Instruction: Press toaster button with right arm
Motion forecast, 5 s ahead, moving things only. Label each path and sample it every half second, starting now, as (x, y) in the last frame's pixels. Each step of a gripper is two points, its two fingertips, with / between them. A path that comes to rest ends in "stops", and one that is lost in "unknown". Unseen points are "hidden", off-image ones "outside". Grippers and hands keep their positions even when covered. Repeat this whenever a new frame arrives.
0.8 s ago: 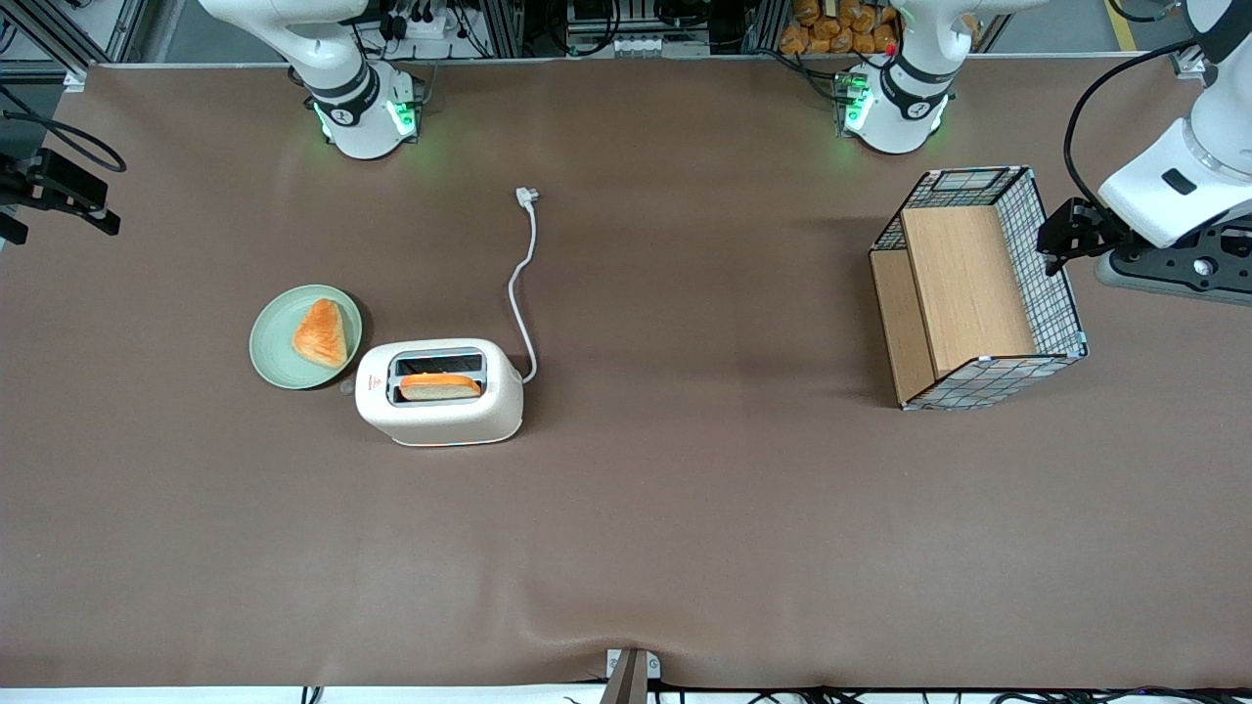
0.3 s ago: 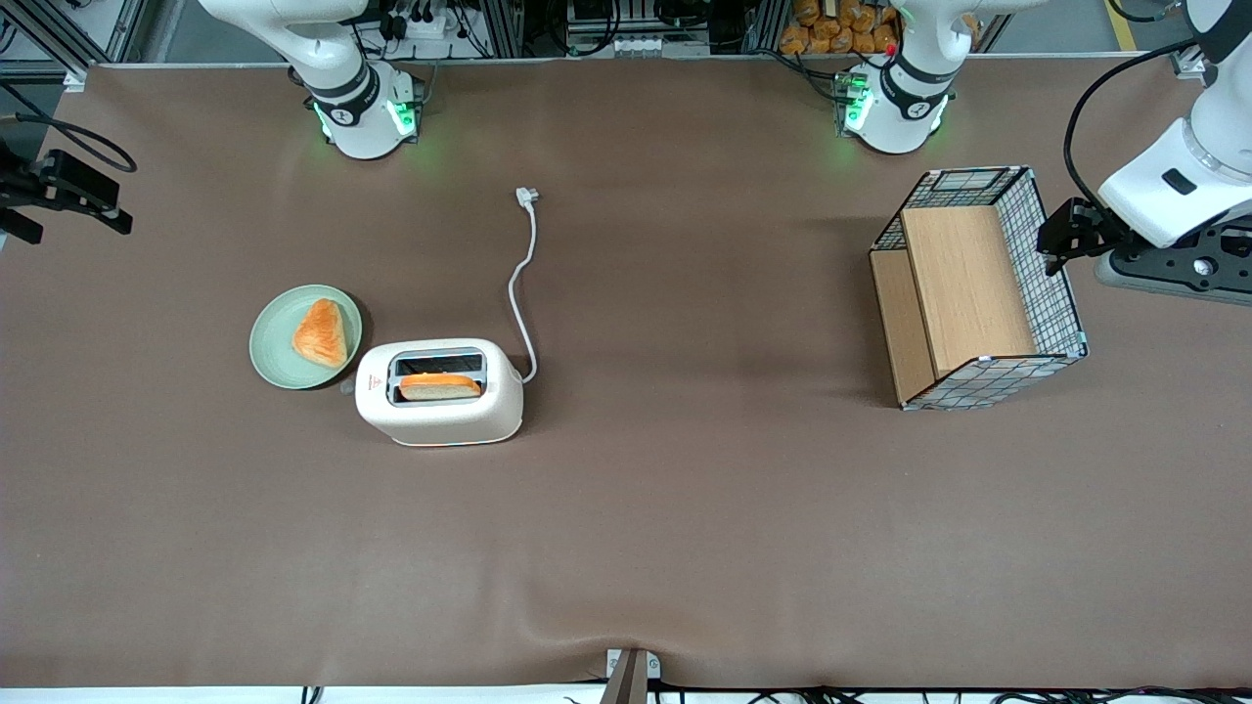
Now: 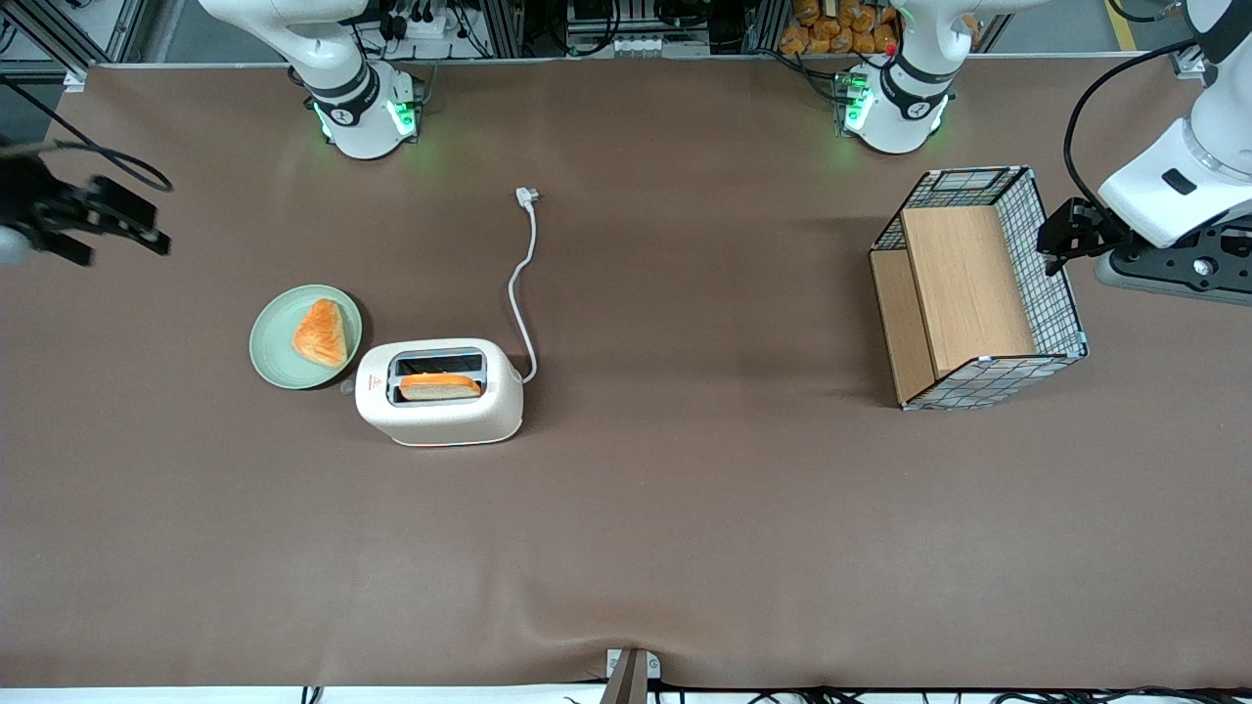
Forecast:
gripper: (94, 258)/(166, 247) (252, 323)/(263, 322) (299, 355)/(300, 355) (328, 380)/(328, 380) (340, 384)/(341, 384) (349, 387)/(350, 387) (352, 391)/(352, 391) (356, 393)/(356, 393) (360, 396)/(361, 396) (361, 397)/(362, 397) (350, 396)/(350, 396)

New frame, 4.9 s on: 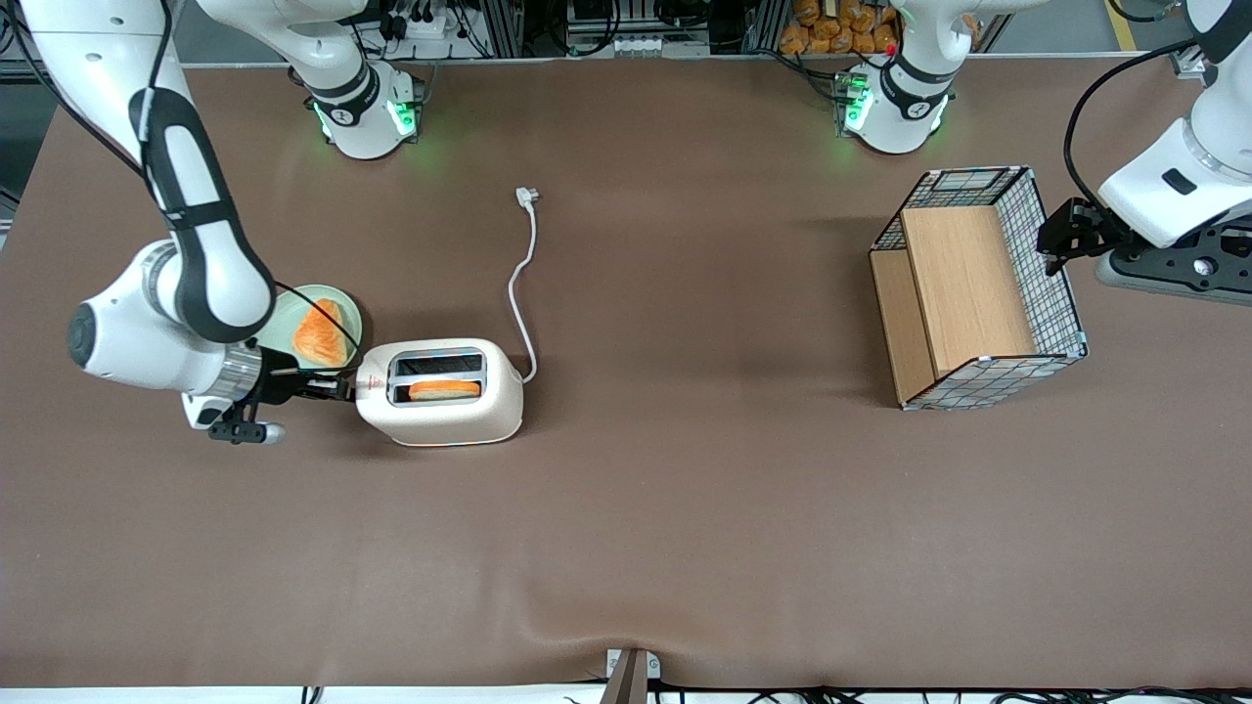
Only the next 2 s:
gripper: (357, 396)/(358, 396) (260, 377)/(277, 375) (102, 326)/(177, 318) (52, 242)/(135, 236) (73, 237)/(152, 231)

